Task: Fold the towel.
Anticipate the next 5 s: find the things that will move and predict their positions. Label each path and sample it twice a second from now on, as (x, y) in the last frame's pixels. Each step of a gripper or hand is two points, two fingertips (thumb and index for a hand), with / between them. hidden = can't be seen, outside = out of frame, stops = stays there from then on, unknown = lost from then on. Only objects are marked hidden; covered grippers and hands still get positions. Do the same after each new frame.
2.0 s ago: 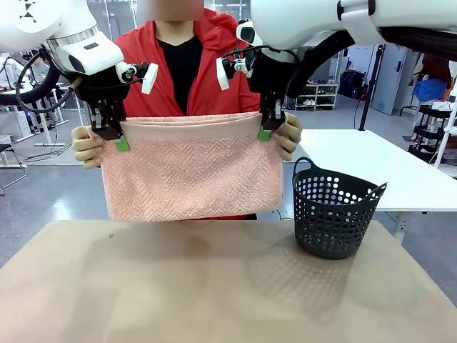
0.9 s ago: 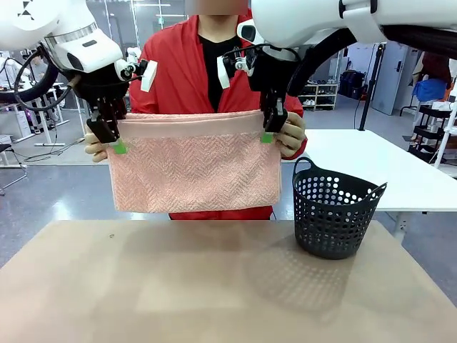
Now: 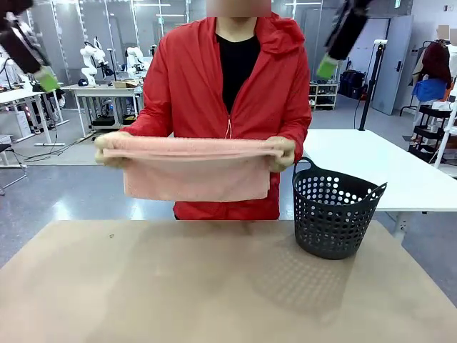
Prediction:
pink towel: (195, 168) (193, 256) (194, 250) (206, 247) (229, 247) (226, 248) (219, 249) (207, 286) (209, 293) stops
hand on the left: (117, 137)/(113, 146) (134, 249)/(120, 256) (145, 242)/(129, 244) (185, 236)/(172, 238) (254, 232)/(247, 241) (234, 224)/(226, 236) (170, 209)/(167, 216) (162, 216)/(159, 219) (144, 222)/(140, 227) (164, 221)/(158, 228) (184, 222)/(178, 228)
hand on the right: (267, 141)/(270, 150) (252, 245)/(269, 261) (252, 243)/(263, 250) (254, 241)/(261, 243) (258, 236)/(262, 241) (251, 230)/(258, 240) (233, 232)/(252, 244) (228, 267)/(247, 276) (243, 247)/(251, 258) (266, 203)/(273, 208) (312, 166)/(329, 167)
robot's left gripper: (48, 88)/(40, 67) outside outside outside outside outside outside outside outside outside (10, 110)/outside
robot's right gripper: (337, 49)/(327, 74) (411, 64)/(377, 79) stops

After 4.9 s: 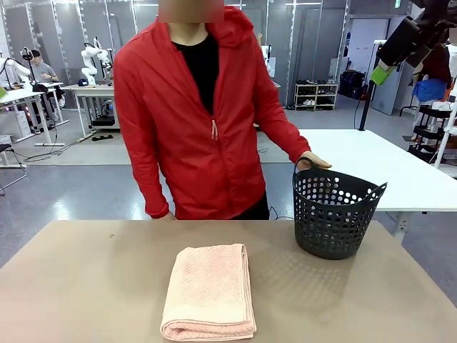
black perforated basket: (334, 212) (324, 197) (337, 175) (350, 154) (361, 138) stops
hand on the left: (175, 222)/(169, 229) (222, 222)/(215, 227) (244, 215)/(242, 220) (266, 208)/(269, 213) (287, 201)/(293, 205) (296, 202)/(303, 205) (286, 208)/(291, 210) (279, 216)/(285, 218) (287, 216)/(293, 220) (284, 199)/(291, 200) (283, 191)/(288, 193)
hand on the right: (311, 166)/(331, 166) (315, 164)/(323, 169) (324, 149)/(329, 155) (332, 134)/(335, 141) (338, 121)/(338, 128) outside outside outside outside outside outside
robot's left gripper: outside (67, 176)/(49, 176) (107, 230)/(92, 239) (142, 261)/(127, 275) (158, 277)/(144, 293) (160, 277)/(147, 293) (165, 277)/(152, 294) (174, 280)/(162, 300) (189, 278)/(178, 298) (193, 276)/(187, 287) (192, 278)/(190, 280)

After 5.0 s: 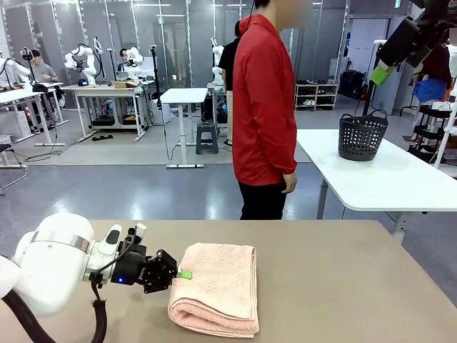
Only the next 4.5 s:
pink towel: (216, 289) (182, 286) (148, 283) (114, 279) (69, 275) (50, 275) (49, 278) stops
hand on the left: (283, 191)/(288, 193) (284, 194)/(290, 196) (286, 197)/(291, 198) (287, 199)/(293, 201) (289, 199)/(295, 200) stops
robot's left gripper: (192, 278)/(190, 280) (191, 278)/(190, 281) (180, 272)/(178, 275) (100, 260)/(99, 263) (34, 259)/(33, 262) (25, 255)/(20, 265) (19, 253)/(11, 265) (5, 246)/outside stops

